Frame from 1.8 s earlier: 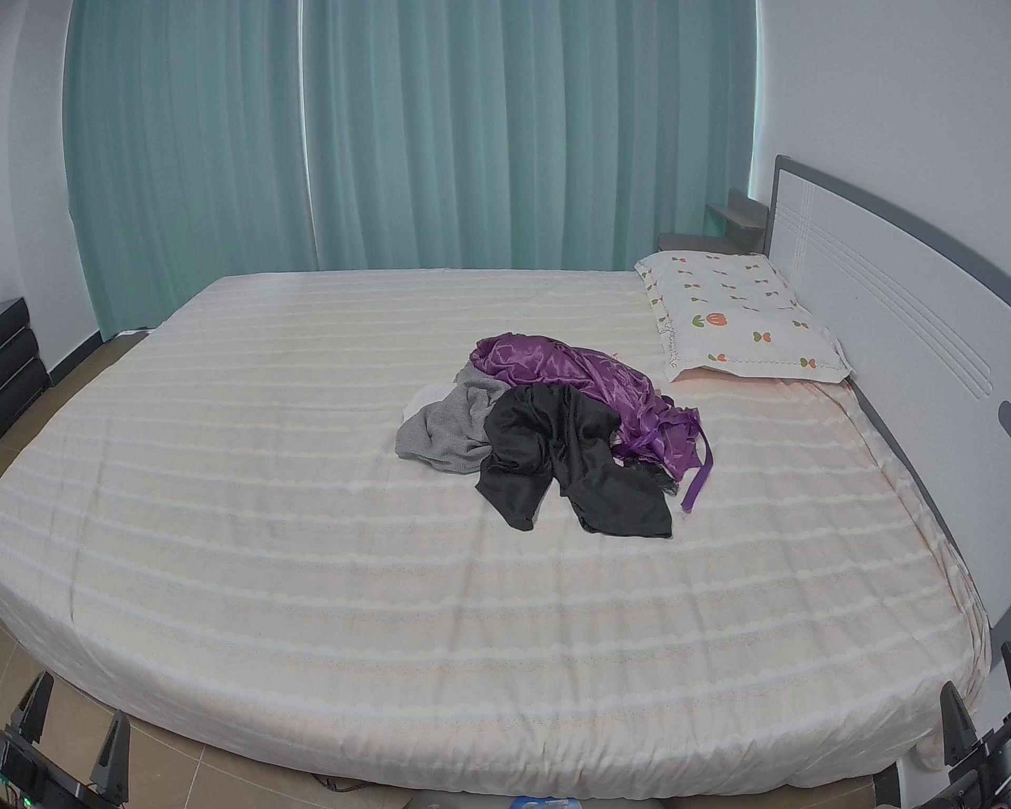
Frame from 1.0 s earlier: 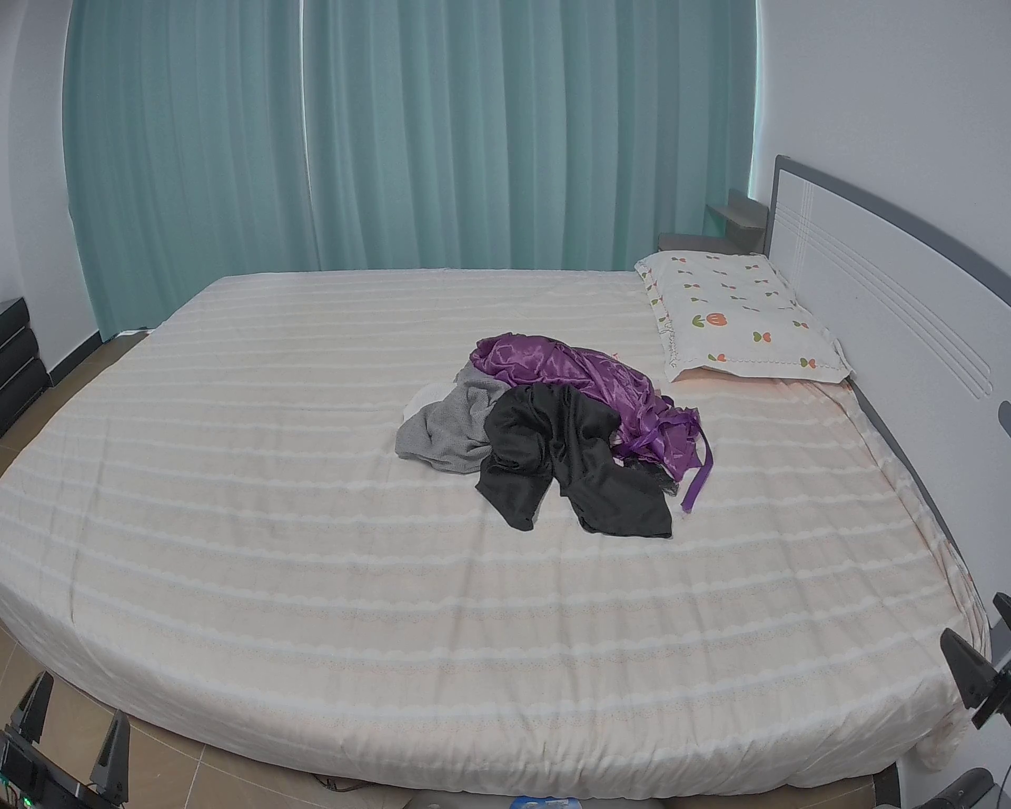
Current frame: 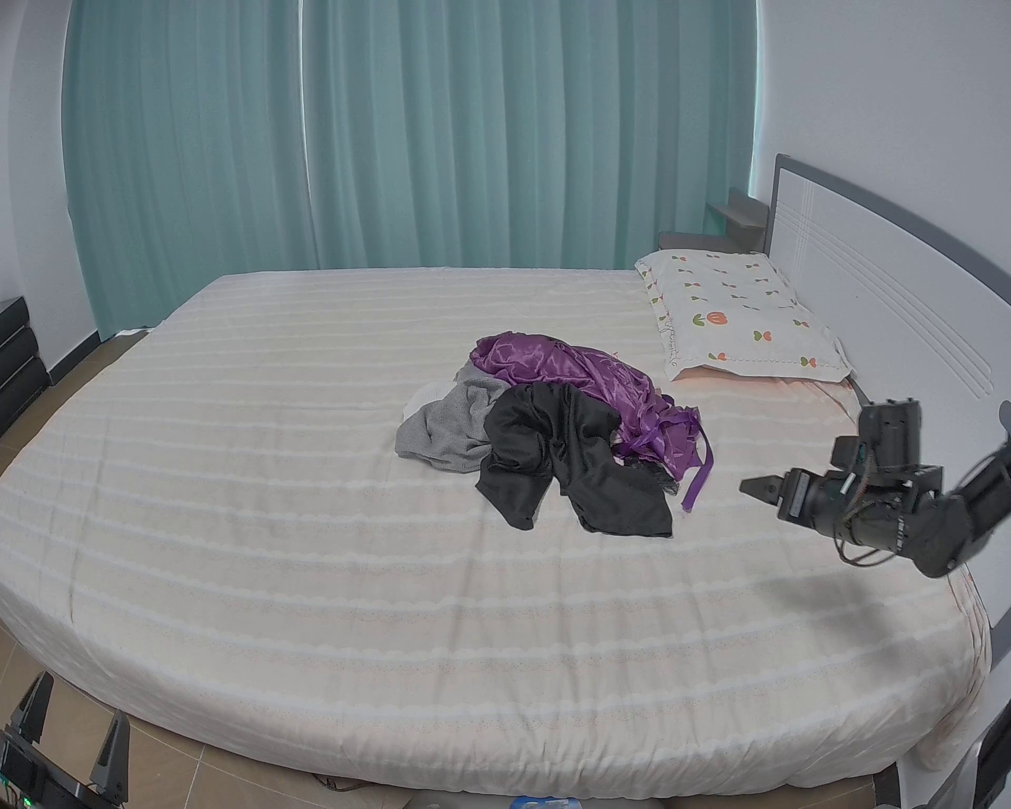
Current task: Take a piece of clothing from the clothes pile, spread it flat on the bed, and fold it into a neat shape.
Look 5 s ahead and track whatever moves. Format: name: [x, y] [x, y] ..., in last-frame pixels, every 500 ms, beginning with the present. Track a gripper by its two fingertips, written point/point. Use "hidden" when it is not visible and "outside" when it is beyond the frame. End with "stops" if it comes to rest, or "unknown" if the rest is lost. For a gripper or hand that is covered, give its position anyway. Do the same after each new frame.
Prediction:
black T-shirt: [569, 455] [569, 455] [569, 455] [569, 455] [576, 466] [583, 477] [600, 491] [619, 503] [630, 495] [640, 486] [641, 497]
robot's left gripper: [50, 674]/[120, 712] [50, 674]/[120, 712] [50, 674]/[119, 712] [49, 674]/[119, 712] [49, 674]/[119, 712] [49, 674]/[119, 712] outside/[31, 643] [94, 586]/[160, 631] [269, 574]/[341, 608] [425, 610]/[505, 636] [460, 593]/[539, 601]
robot's right gripper: [744, 487]/[801, 508] [659, 470]/[711, 498] [627, 499]/[677, 525] [635, 517]/[640, 519] [637, 516]/[641, 519] [677, 488]/[680, 492] [704, 436]/[707, 440] [727, 385]/[731, 390] [730, 332]/[732, 337] [727, 219]/[730, 226] [712, 249]/[714, 256]

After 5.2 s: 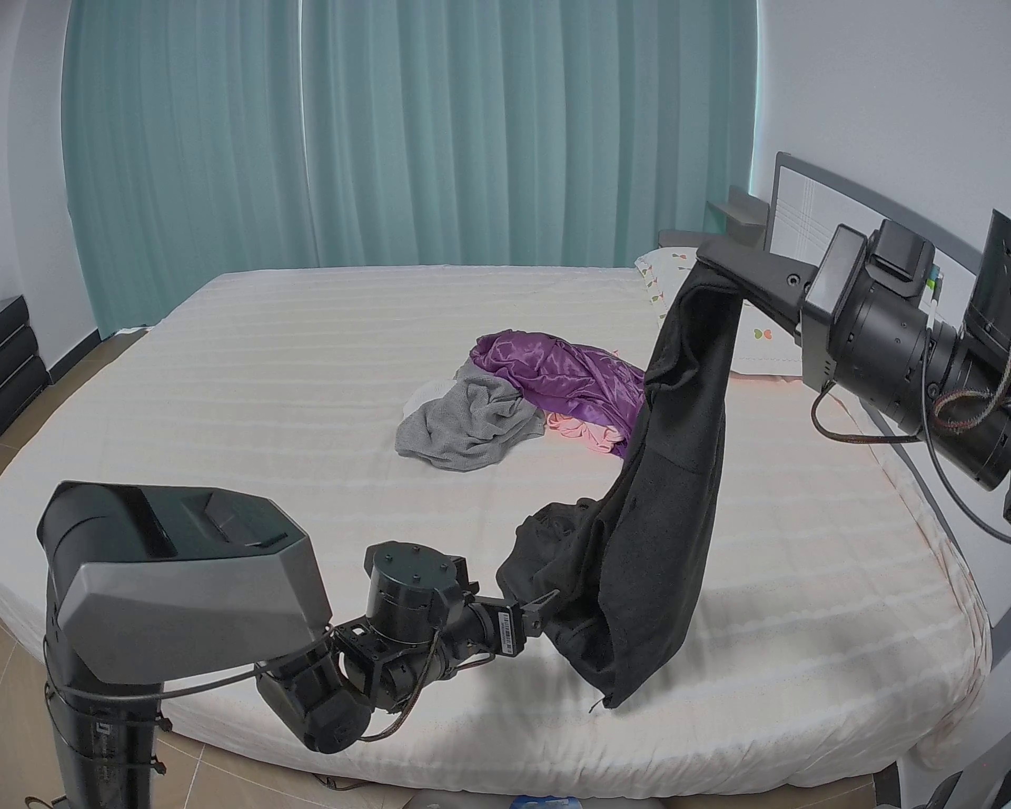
black T-shirt: [638, 512] [639, 495] [619, 475] [592, 455] [553, 408] [540, 536] [532, 575] [529, 559] [531, 552] [538, 546] [553, 546]
robot's left gripper: [476, 584]/[553, 592] [504, 568]/[576, 572] [486, 538]/[491, 538] [362, 431]/[366, 429] [293, 332]/[297, 329] [332, 478]/[336, 475] [345, 551]/[349, 549] [344, 564]/[348, 562] [343, 546]/[347, 543] [337, 532]/[341, 529] [333, 524]/[337, 521]
robot's right gripper: [704, 252]/[707, 258] [709, 224]/[711, 231] [731, 248]/[734, 255] [751, 252]/[754, 257] [782, 207]/[785, 212] [750, 424]/[752, 429] [734, 490]/[737, 495] [727, 501]/[730, 505] [726, 502]/[729, 506] [730, 483]/[733, 487] [743, 464]/[745, 468]

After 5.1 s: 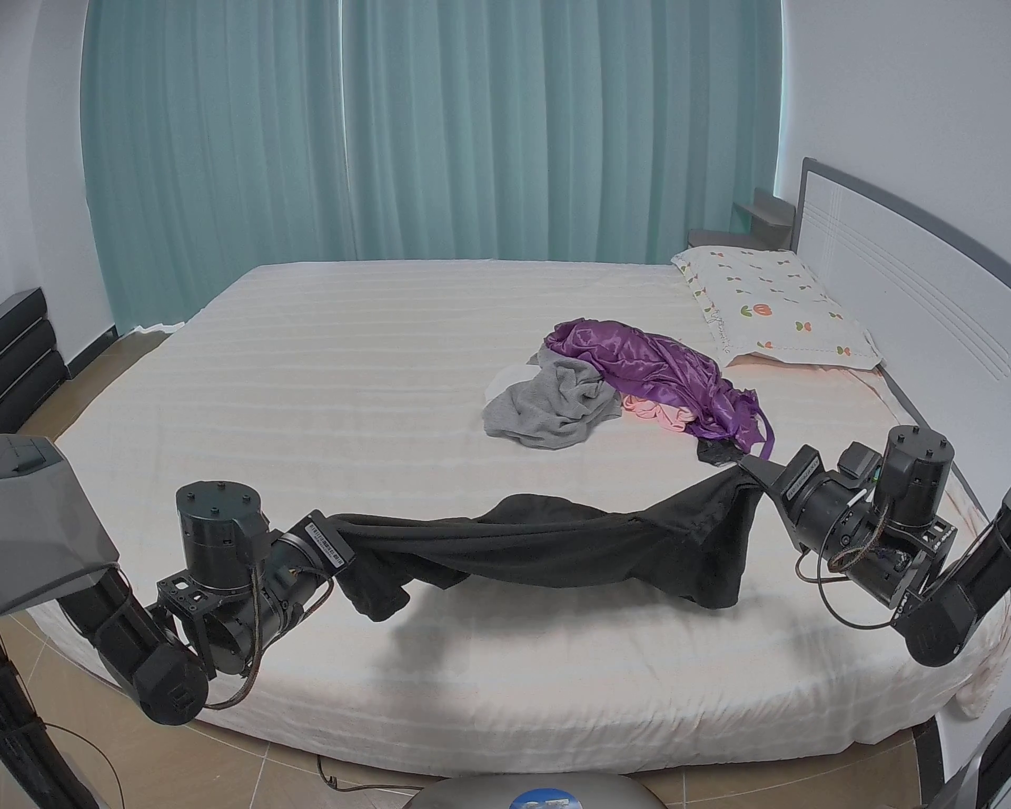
black T-shirt: [556, 547] [564, 550] [572, 555] [571, 561] [560, 565] [563, 529] [557, 466] [541, 482] [528, 532] [525, 575] [523, 593]
robot's left gripper: [332, 524]/[336, 521] [330, 523]/[333, 520] [327, 524]/[331, 521] [324, 529]/[327, 526] [315, 530]/[318, 527] [281, 487]/[285, 485] [272, 380]/[276, 377] [308, 377]/[313, 374] [351, 393]/[354, 390] [377, 466]/[384, 463] [342, 498]/[396, 468]
robot's right gripper: [747, 463]/[749, 468] [753, 460]/[755, 465] [754, 459]/[756, 464] [755, 461]/[757, 465] [764, 484]/[766, 489] [836, 434]/[837, 439] [859, 276]/[861, 282] [753, 279]/[757, 283] [711, 333]/[715, 337] [669, 403]/[674, 406] [656, 433]/[703, 464]

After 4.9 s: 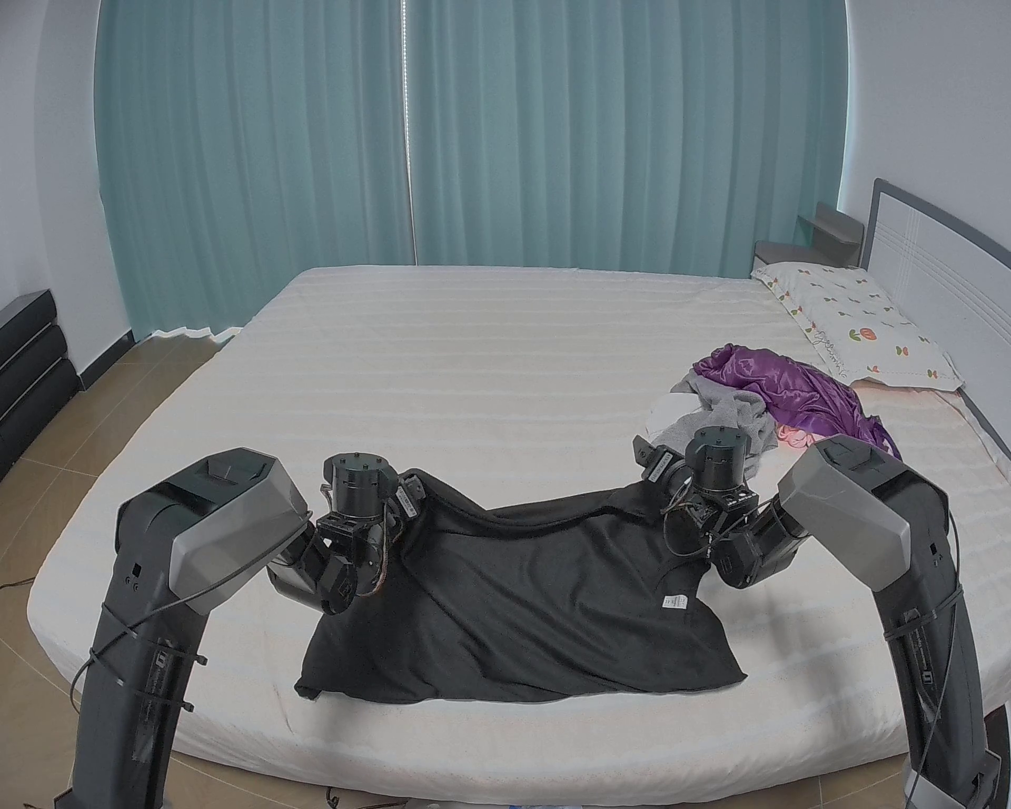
black T-shirt: [523, 594] [521, 588] [520, 591] [520, 591] [520, 590] [519, 578] [518, 553] [517, 551] [517, 549] stops
robot's left gripper: [353, 503]/[409, 475] [318, 506]/[368, 472] [318, 508]/[368, 471] [301, 543]/[350, 501] [291, 606]/[335, 554] [293, 642]/[337, 591] [306, 653]/[356, 607] [318, 644]/[369, 600] [314, 616]/[318, 613] [285, 594]/[288, 591] [276, 591]/[280, 588]
robot's right gripper: [645, 440]/[694, 469] [672, 417]/[716, 452] [657, 464]/[701, 500] [678, 491]/[720, 532] [703, 558]/[745, 598] [705, 586]/[748, 625] [703, 585]/[745, 625] [694, 589]/[738, 628] [693, 594]/[736, 633] [688, 610]/[735, 644] [668, 587]/[723, 603]

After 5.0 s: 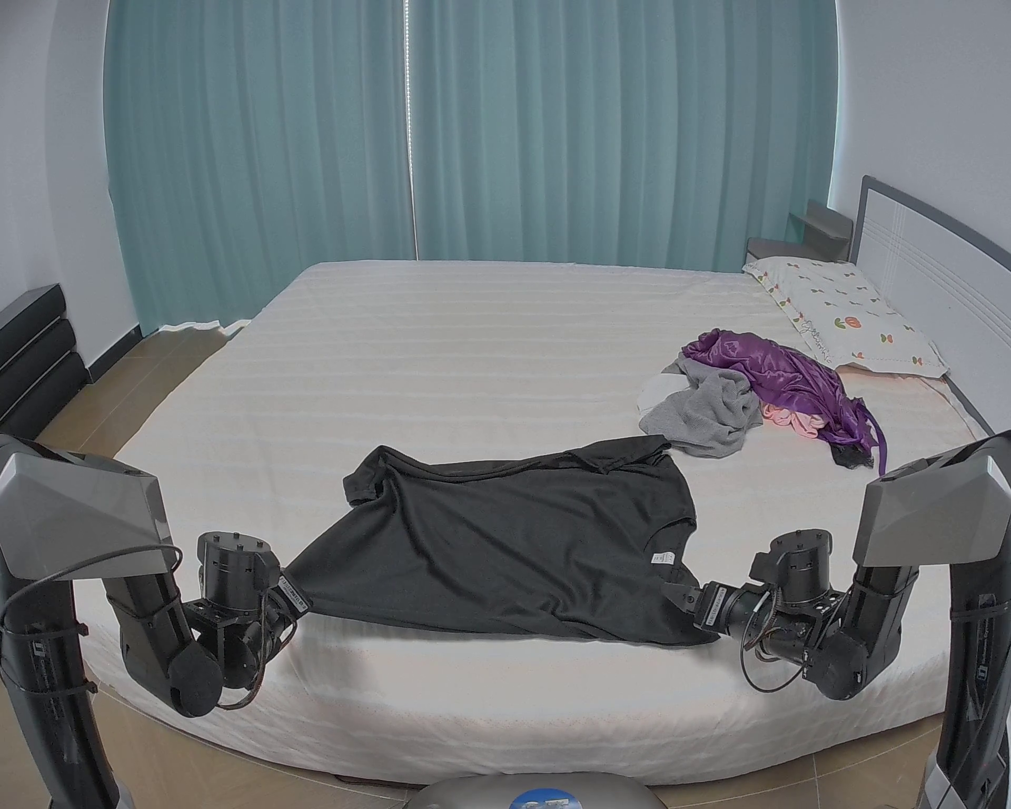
black T-shirt: [510, 545] [510, 545] [509, 536] [509, 515] [508, 516] [507, 522] [507, 525] [507, 526] [510, 544] [517, 562] [517, 583]
robot's left gripper: [276, 591]/[280, 588] [275, 593]/[279, 590] [275, 593]/[279, 591] [276, 588]/[280, 585] [278, 589]/[281, 587] [278, 590]/[281, 587] [278, 590]/[281, 588] [277, 592]/[281, 590] [271, 599]/[274, 597] [260, 614]/[264, 612] [261, 627]/[265, 626]
robot's right gripper: [668, 587]/[723, 603] [669, 601]/[677, 601] [675, 530]/[679, 531] [668, 465]/[672, 466] [653, 464]/[703, 486] [646, 543]/[695, 561] [638, 574]/[681, 585] [672, 581]/[675, 582] [724, 608]/[727, 609] [755, 657]/[757, 658] [708, 681]/[753, 694]

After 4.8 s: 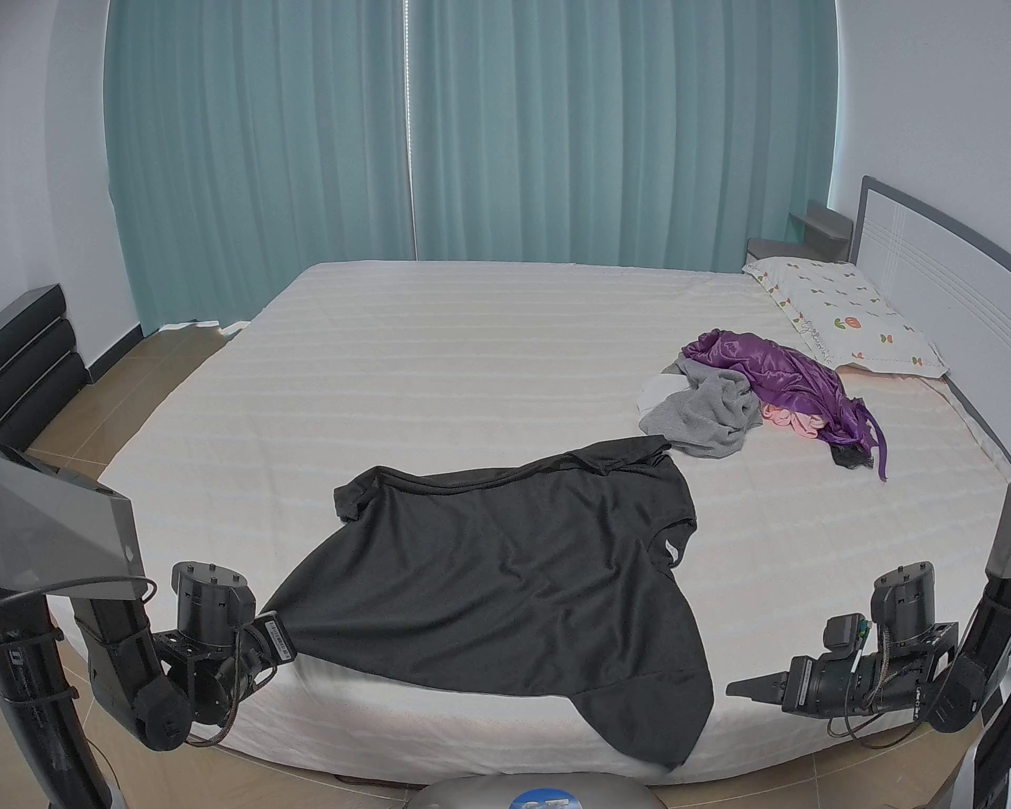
black T-shirt: [517, 583] [517, 582] [518, 583] [523, 587] [524, 592] [523, 596] [523, 596] [553, 595] [572, 598] [566, 601] [548, 609]
robot's left gripper: [259, 624]/[264, 623] [262, 629]/[266, 628] [265, 636]/[269, 634] [268, 647]/[273, 646] [280, 661]/[303, 655] [257, 646]/[323, 625] [239, 601]/[300, 569] [242, 600]/[302, 566] [258, 605]/[316, 568] [273, 610]/[331, 572] [278, 607]/[334, 565]
robot's right gripper: [730, 688]/[755, 695] [688, 640]/[736, 656] [680, 633]/[707, 640] [737, 654]/[739, 654] [740, 657]/[749, 660] [727, 625]/[773, 650] [740, 609]/[781, 640] stops

